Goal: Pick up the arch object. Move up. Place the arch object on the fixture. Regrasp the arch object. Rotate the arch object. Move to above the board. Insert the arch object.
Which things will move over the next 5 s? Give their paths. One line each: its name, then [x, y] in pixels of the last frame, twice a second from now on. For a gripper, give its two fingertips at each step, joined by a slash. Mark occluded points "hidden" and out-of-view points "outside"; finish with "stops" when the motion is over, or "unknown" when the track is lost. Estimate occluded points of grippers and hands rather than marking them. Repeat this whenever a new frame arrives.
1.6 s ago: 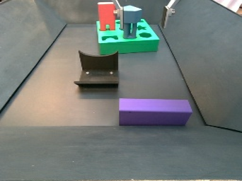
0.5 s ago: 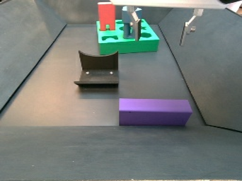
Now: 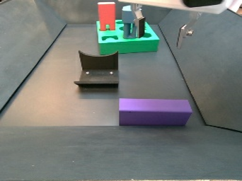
purple arch block: [154, 112] [154, 112] [154, 112] [154, 112] [154, 112] [154, 112] [154, 110] [153, 106] [152, 104] stops
gripper: [142, 37]/[176, 46] [146, 35]/[172, 48] [151, 35]/[166, 51] [157, 46]/[161, 64] [160, 64]/[165, 87] [163, 75]/[167, 102] [159, 81]/[163, 107] [152, 85]/[156, 110] [148, 85]/[150, 108] [151, 89]/[148, 111] [150, 92]/[146, 114]

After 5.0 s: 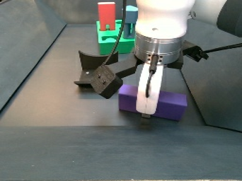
purple arch block: [152, 102] [154, 97] [155, 92] [155, 86] [157, 74] [160, 60] [163, 42] [156, 19] [129, 3] [109, 0] [98, 4]
gripper: [150, 92]/[146, 114] [149, 98]/[147, 108] [147, 96]/[146, 106] [149, 89]/[147, 99] [150, 79]/[148, 88] [152, 66]/[150, 76] [155, 50]/[154, 60] [145, 30]/[146, 37] [120, 12]/[124, 18] [100, 8]/[108, 13] [90, 13]/[102, 18]

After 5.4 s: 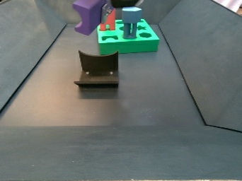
purple arch block: [95, 11] [96, 14] [97, 19] [99, 27] [98, 45] [97, 54] stops
gripper: [88, 16]/[102, 21] [89, 15]/[103, 18] [90, 16]/[104, 17] [92, 24]/[106, 24] [92, 48]/[105, 47] [92, 61]/[104, 61] [84, 60]/[111, 60] [80, 45]/[109, 44] [77, 24]/[108, 23] outside outside

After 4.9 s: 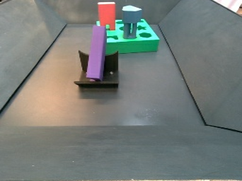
purple arch block: [97, 53] [97, 53] [97, 53] [97, 53] [97, 53] [97, 53] [97, 53] [96, 53] [98, 49] [110, 35] [129, 20]
gripper: outside outside outside outside outside outside [82, 19]/[112, 17] [84, 40]/[111, 38] [94, 41]/[107, 40] [105, 25]/[119, 24] [122, 2]/[138, 2]

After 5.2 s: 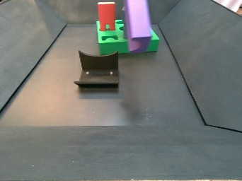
purple arch block: [137, 15] [163, 11] [158, 15] [153, 19] [150, 25] [149, 33] [146, 51] [146, 53] stops
gripper: outside outside outside outside outside [145, 17]/[159, 16] [142, 40]/[155, 39] [141, 42]/[154, 41] [141, 42]/[154, 41] [133, 31]/[164, 31] [135, 14]/[168, 16]

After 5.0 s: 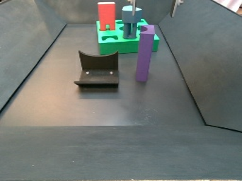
purple arch block: [145, 53] [145, 53] [145, 53] [145, 53] [145, 53] [145, 53] [145, 50] [146, 38] [148, 25] [148, 13] [145, 2]
gripper: [135, 14]/[168, 16] [136, 13]/[169, 18] [139, 12]/[167, 20] [142, 11]/[163, 21] [148, 11]/[158, 22] [150, 17]/[156, 28] [147, 36]/[152, 50] [147, 34]/[150, 40] [151, 12]/[154, 17] outside outside

